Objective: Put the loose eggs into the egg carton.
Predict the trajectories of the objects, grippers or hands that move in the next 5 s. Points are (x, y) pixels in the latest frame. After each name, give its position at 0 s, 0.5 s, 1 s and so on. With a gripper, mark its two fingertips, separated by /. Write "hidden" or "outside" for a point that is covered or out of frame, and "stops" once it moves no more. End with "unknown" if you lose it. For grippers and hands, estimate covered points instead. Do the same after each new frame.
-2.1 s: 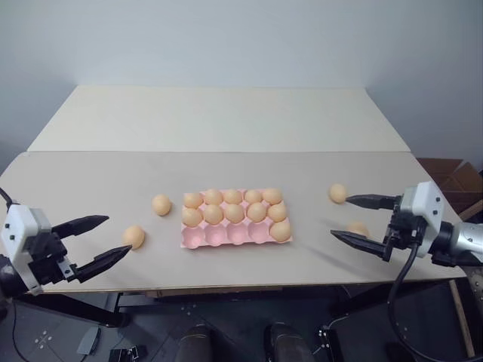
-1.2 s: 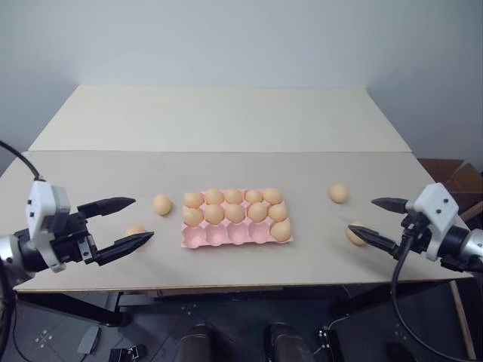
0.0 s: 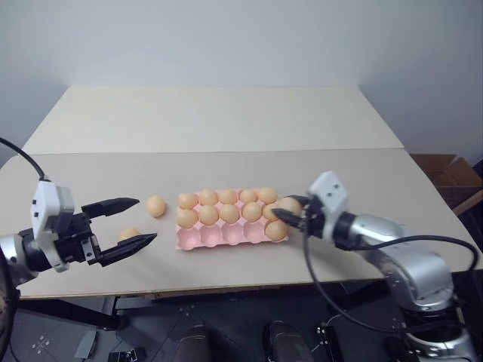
light brown egg: (288, 209) (268, 220) (260, 227) (255, 232) stops
light brown egg: hidden (334, 192) (334, 192) (334, 191) (334, 188) (312, 186) (247, 217) (232, 234) stops
left gripper: (140, 201)/(158, 234) (131, 206)/(149, 238) (119, 213)/(138, 243) (115, 214)/(135, 243) (123, 207)/(141, 238) (122, 213)/(140, 244) (123, 213)/(142, 245) (118, 218)/(138, 249) (89, 230)/(111, 260) (80, 240)/(104, 263) (94, 236)/(117, 251)
right gripper: (287, 197)/(271, 210) (295, 204)/(278, 222) (323, 206)/(306, 230) (342, 197)/(323, 223) (336, 174)/(318, 191) (313, 175)/(297, 189) (249, 203)/(233, 222) (249, 207)/(232, 235) (315, 196)/(300, 226) (329, 206)/(317, 239) (322, 205)/(309, 238)

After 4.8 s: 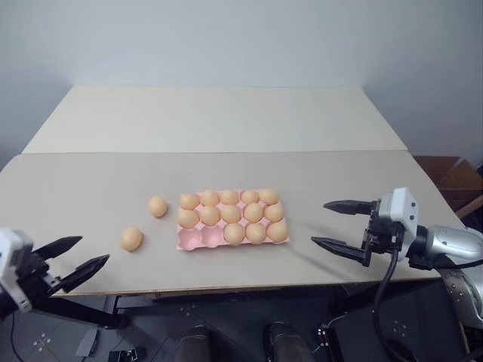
light brown egg: (131, 239) (129, 237) (142, 232) (191, 233) (211, 235) stops
light brown egg: (158, 207) (158, 207) (158, 207) (158, 207) (158, 207) (160, 206) (161, 205) (160, 205) (159, 208) (174, 220) (189, 233)
left gripper: (83, 237)/(109, 255) (109, 234)/(129, 244) (138, 228)/(155, 236) (188, 224)/(202, 240) (180, 208)/(197, 233) (119, 219)/(143, 242) (102, 220)/(129, 237) (139, 193)/(166, 199) (154, 199)/(174, 204) (174, 204)/(191, 220) (194, 208)/(207, 235)
right gripper: (323, 205)/(310, 238) (320, 204)/(307, 238) (318, 203)/(305, 239) (318, 203)/(303, 237) (317, 201)/(302, 236) (317, 198)/(303, 234) (317, 200)/(304, 235) (318, 198)/(304, 233) (317, 197)/(302, 232) (316, 198)/(300, 233) (315, 199)/(298, 234)

